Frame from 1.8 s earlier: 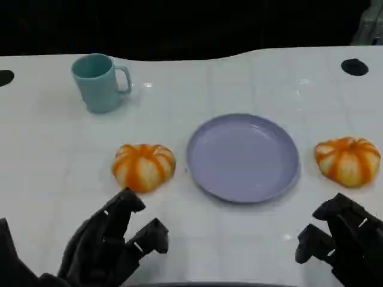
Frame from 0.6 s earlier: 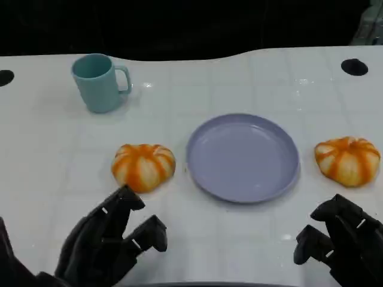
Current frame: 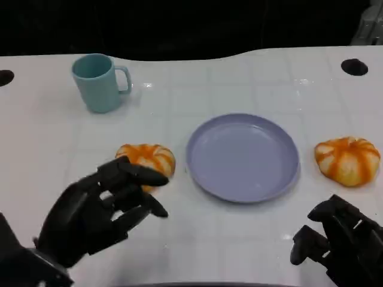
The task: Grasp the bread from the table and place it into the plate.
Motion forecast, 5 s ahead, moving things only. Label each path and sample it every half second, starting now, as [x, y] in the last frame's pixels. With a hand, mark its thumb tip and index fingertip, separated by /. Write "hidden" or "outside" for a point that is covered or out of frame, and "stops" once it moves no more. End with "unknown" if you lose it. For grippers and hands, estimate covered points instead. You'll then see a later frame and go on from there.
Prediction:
left robot hand: [166, 215]/[168, 181] [156, 226]/[178, 156] [148, 210]/[184, 137] [144, 202]/[185, 130] [137, 197]/[171, 134] [135, 191]/[165, 137] [138, 187]/[163, 140] [141, 184]/[162, 142] [143, 182]/[163, 145] [143, 183]/[164, 149] [142, 185]/[163, 152]
right robot hand: [294, 263]/[308, 216] [290, 264]/[302, 216] [290, 264]/[303, 216] [291, 264]/[304, 217] [290, 266]/[304, 218] [291, 267]/[304, 220] [291, 269]/[304, 221] [292, 270]/[305, 222] [293, 273]/[305, 225] [294, 280]/[306, 230] [295, 284]/[308, 234]

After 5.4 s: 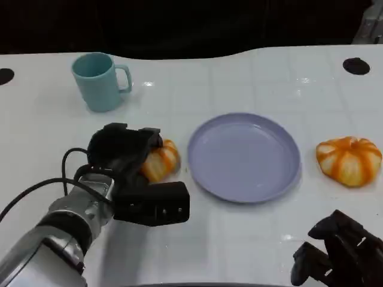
orange striped bread roll: [151, 160] [170, 132] [189, 105] [230, 117] [245, 139] [248, 160] [252, 174] stops
left robot hand: [144, 182]/[160, 146] [160, 157]/[177, 120] [175, 131]/[193, 94] [214, 141]/[236, 106] [229, 160]/[252, 129] [234, 166]/[260, 131] [243, 162]/[269, 115] [245, 140]/[253, 89] [222, 137]/[218, 99] [197, 184]/[186, 142] [173, 230]/[154, 185]
right robot hand: [295, 284]/[308, 234] [294, 284]/[307, 234] [293, 283]/[306, 234] [290, 283]/[303, 233] [285, 282]/[298, 230] stops

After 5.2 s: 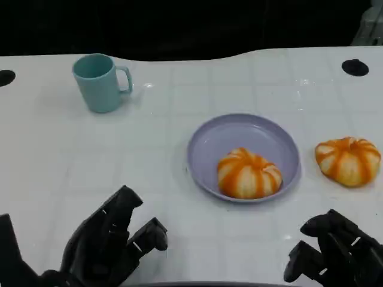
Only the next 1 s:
right robot hand: [288, 280]/[300, 230] [292, 276]/[305, 227] [294, 273]/[308, 225]

